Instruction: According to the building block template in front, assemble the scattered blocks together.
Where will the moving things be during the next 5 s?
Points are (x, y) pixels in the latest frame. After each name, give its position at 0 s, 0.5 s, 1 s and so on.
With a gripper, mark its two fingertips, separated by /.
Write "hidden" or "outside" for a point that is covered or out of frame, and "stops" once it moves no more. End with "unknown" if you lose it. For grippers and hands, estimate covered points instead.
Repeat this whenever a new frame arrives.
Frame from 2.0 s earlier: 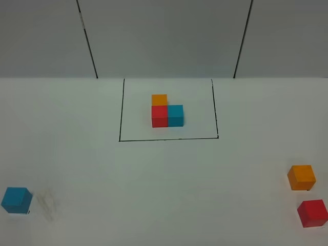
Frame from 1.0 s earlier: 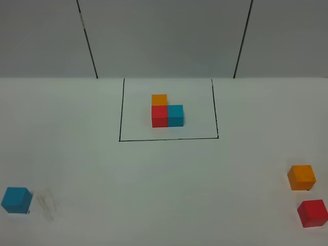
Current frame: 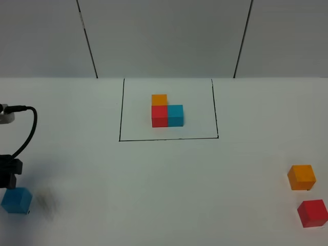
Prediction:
blue cube: (17, 200) (17, 200) (17, 200) (17, 200) (17, 194) (16, 166) (114, 133) (171, 167) (194, 189) (197, 197) (198, 200)
left gripper: (12, 188)/(0, 188) (24, 194)/(0, 194) (30, 198)/(0, 199) (31, 202)/(0, 203) (32, 198)/(0, 198) (31, 172)/(1, 164) (114, 147)/(113, 127) (171, 180)/(171, 159) (196, 201)/(193, 180) (199, 208)/(197, 188) (200, 211)/(197, 191)

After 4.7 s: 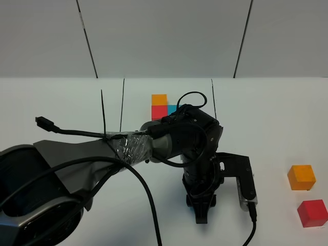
left gripper: (200, 211)/(197, 190) (199, 212)/(197, 191) (197, 213)/(195, 192) (194, 222)/(194, 186) (168, 145)/(156, 118) (129, 60)/(97, 45) outside outside outside outside outside

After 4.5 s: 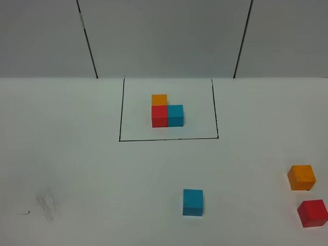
right gripper: outside outside outside outside outside (311, 206)/(325, 214) (306, 213)/(321, 219) (297, 215)/(311, 218) (295, 214)/(312, 214) (297, 214)/(322, 211) (296, 217)/(327, 211)

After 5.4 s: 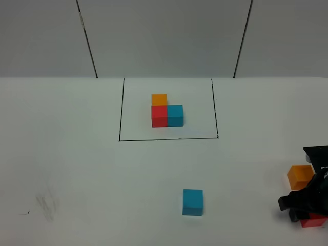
red cube: (313, 213) (309, 209) (257, 172) (196, 163) (181, 188) (155, 202) hidden hidden (161, 196) (168, 198) (172, 200)
right gripper: (294, 221)/(327, 214) (297, 215)/(323, 208) (251, 186)/(267, 163) (192, 177)/(200, 156) (182, 201)/(182, 179) (158, 215)/(156, 192) (157, 211)/(156, 190) (158, 209)/(158, 188) (160, 208)/(162, 188) (165, 209)/(168, 189) (170, 211)/(172, 191)

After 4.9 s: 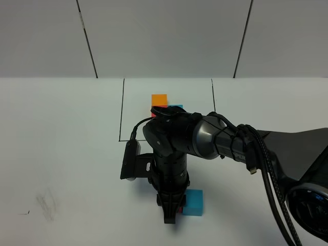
blue cube: (193, 202) (187, 204) (183, 201) stops
red cube: (173, 200) (168, 202) (163, 199) (163, 199) hidden hidden (163, 199) stops
right gripper: (171, 210)/(173, 190) (167, 213)/(169, 193) (163, 210)/(165, 190) (164, 213)/(165, 190) (163, 220)/(165, 185) (168, 211)/(171, 173) (177, 193)/(180, 156) (244, 154)/(273, 135) (288, 134)/(327, 128) (291, 146)/(327, 143) (285, 159)/(326, 157)

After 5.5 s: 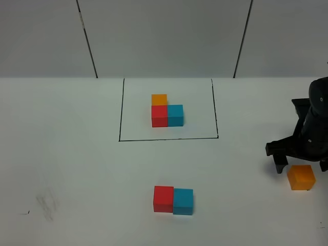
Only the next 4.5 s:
orange cube: (301, 177) (301, 177) (301, 177) (298, 173) (281, 149) (264, 126) (234, 109) (200, 126) (179, 144) (172, 153)
right gripper: (279, 173)/(324, 171) (283, 177)/(320, 175) (286, 182)/(317, 179) (285, 181)/(311, 178) (267, 158)/(295, 154) (249, 134)/(278, 131) (219, 118)/(248, 114) (186, 135)/(212, 131) (166, 152)/(190, 151) (159, 161)/(182, 161)

